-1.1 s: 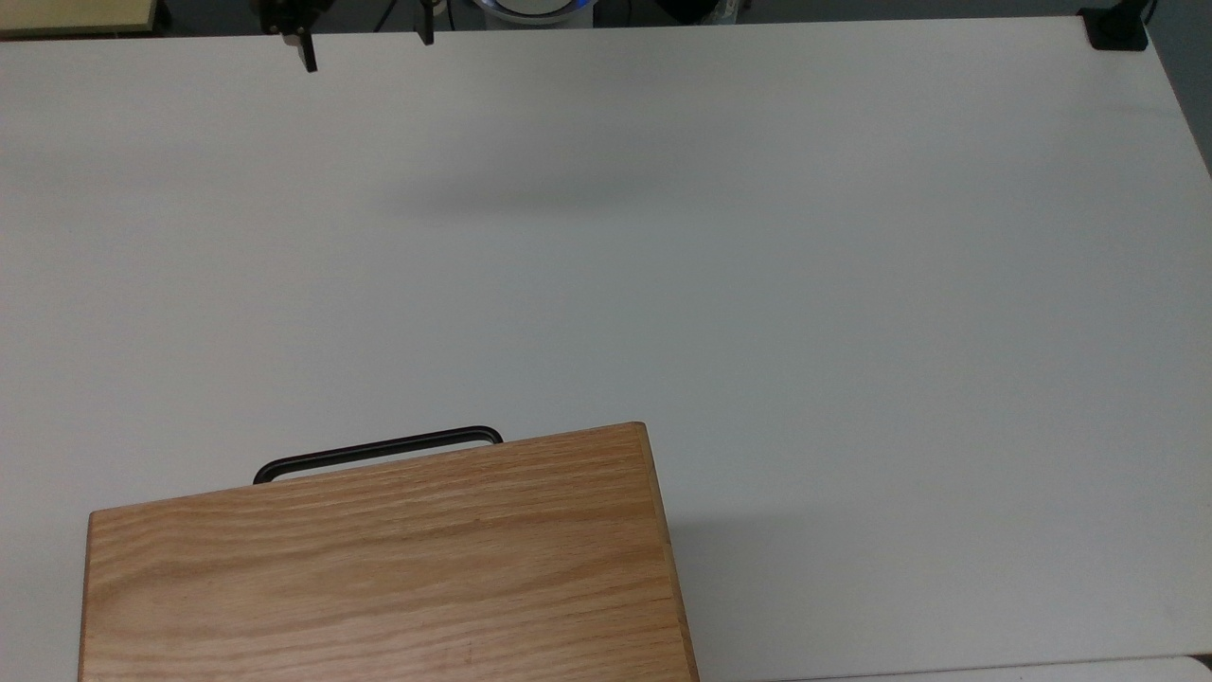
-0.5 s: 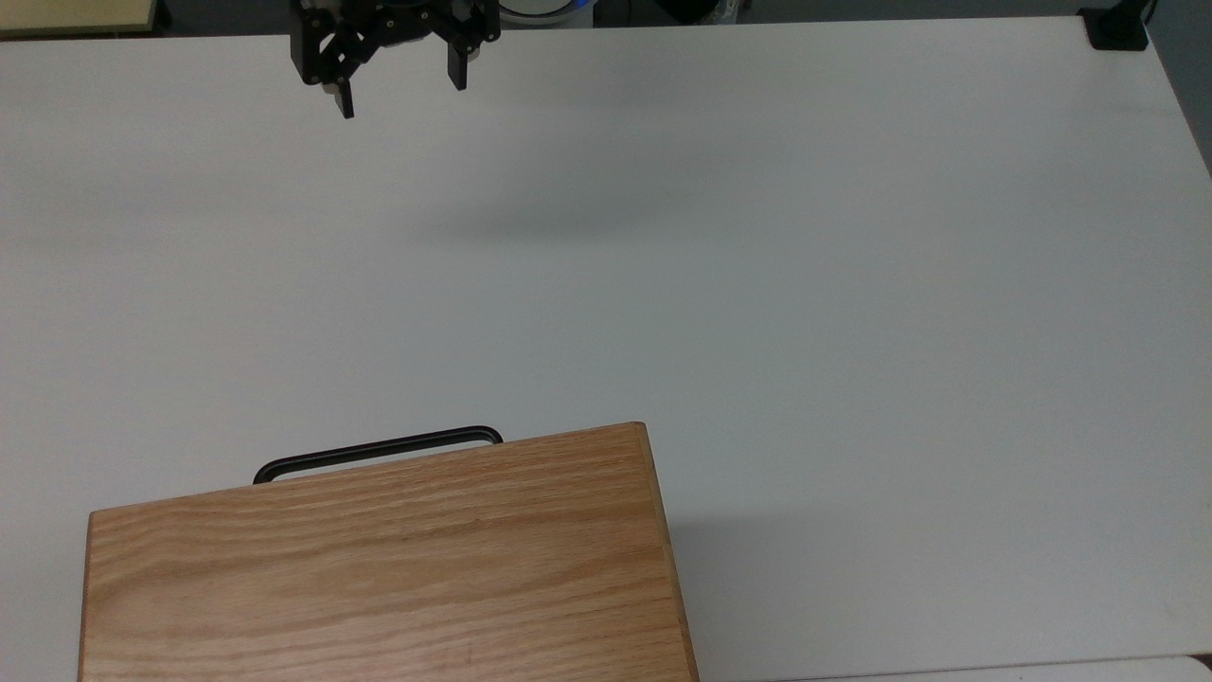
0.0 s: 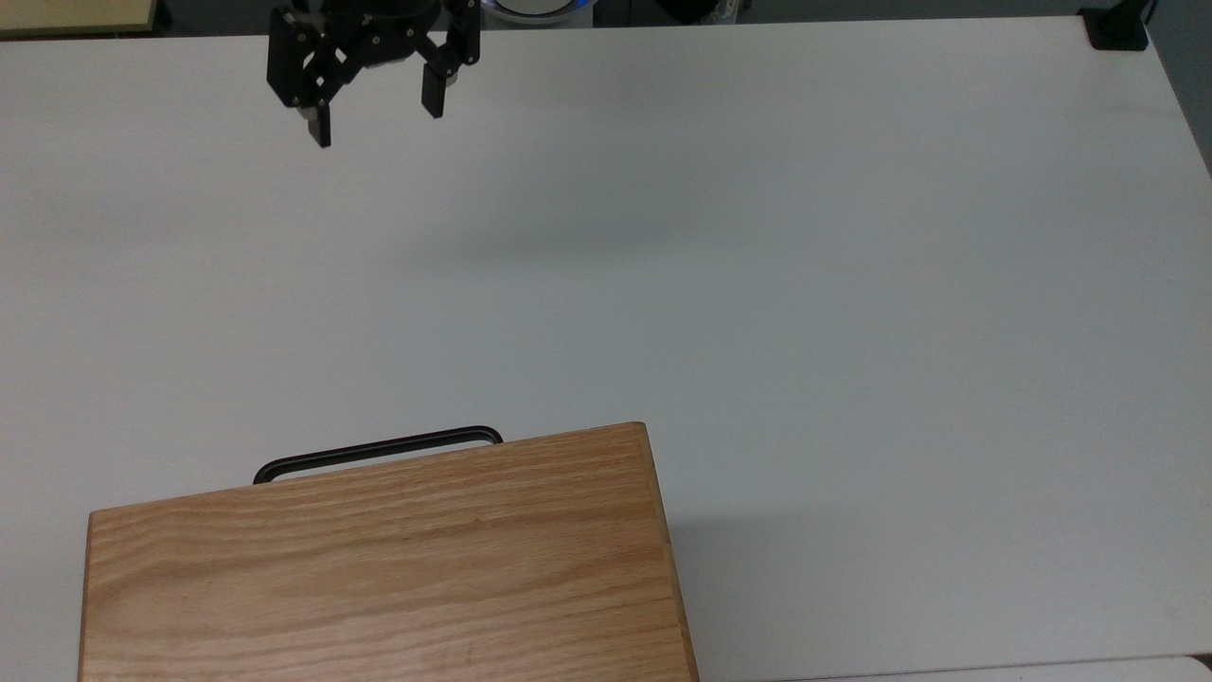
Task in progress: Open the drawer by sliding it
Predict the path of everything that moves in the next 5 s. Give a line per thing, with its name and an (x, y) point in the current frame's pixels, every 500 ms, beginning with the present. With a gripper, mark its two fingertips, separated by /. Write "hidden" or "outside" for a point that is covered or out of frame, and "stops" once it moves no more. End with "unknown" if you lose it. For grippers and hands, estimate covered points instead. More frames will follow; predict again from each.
wooden drawer with black handle: (392, 574) (392, 574) (392, 574) (392, 574) (392, 574) (393, 570) (400, 522) (434, 434) (462, 360) (463, 324) (462, 311)
wooden cabinet: (383, 572) (383, 572) (383, 572) (383, 572) (383, 572) (383, 572) (389, 570) (419, 562) (441, 557) stops
gripper: (326, 141)/(429, 117) (322, 248)/(415, 224) (380, 369)/(432, 347) (435, 434)/(464, 417) (430, 469)/(456, 453) (432, 473)/(445, 465) (431, 419)/(446, 412) (485, 306)/(500, 302) (512, 244)/(527, 241) (512, 195)/(528, 192) (501, 158)/(551, 152)

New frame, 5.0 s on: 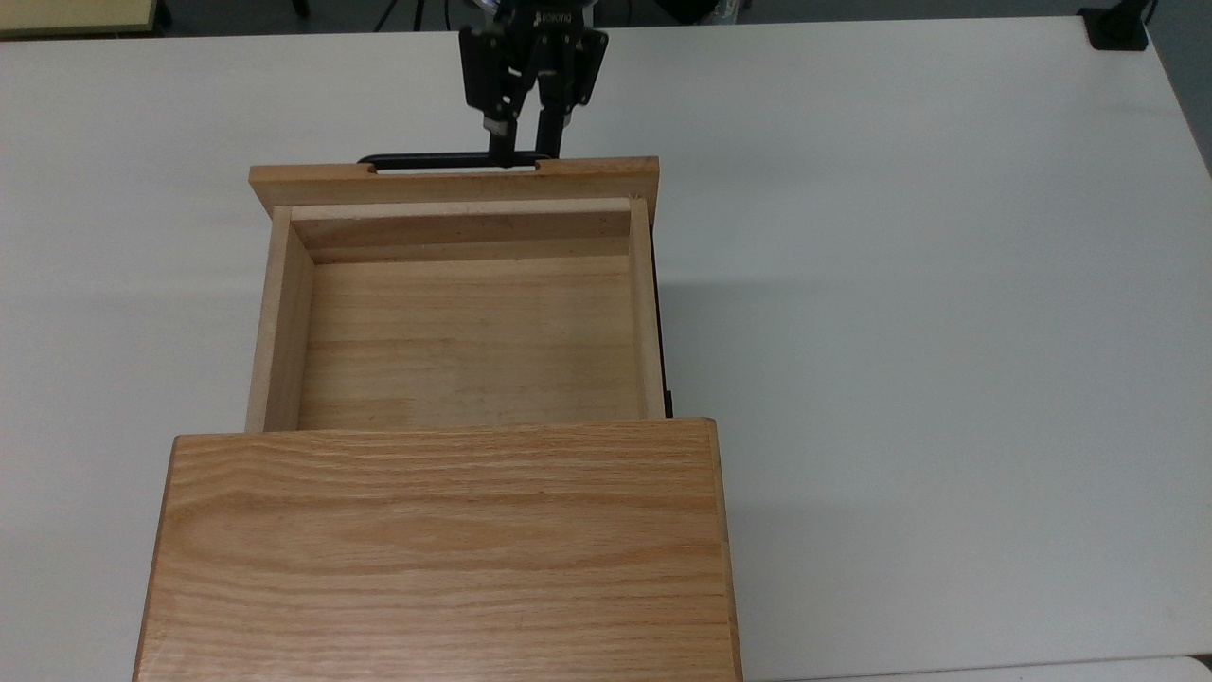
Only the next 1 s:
gripper: (504, 166)/(547, 160) (498, 53)/(604, 34) outside

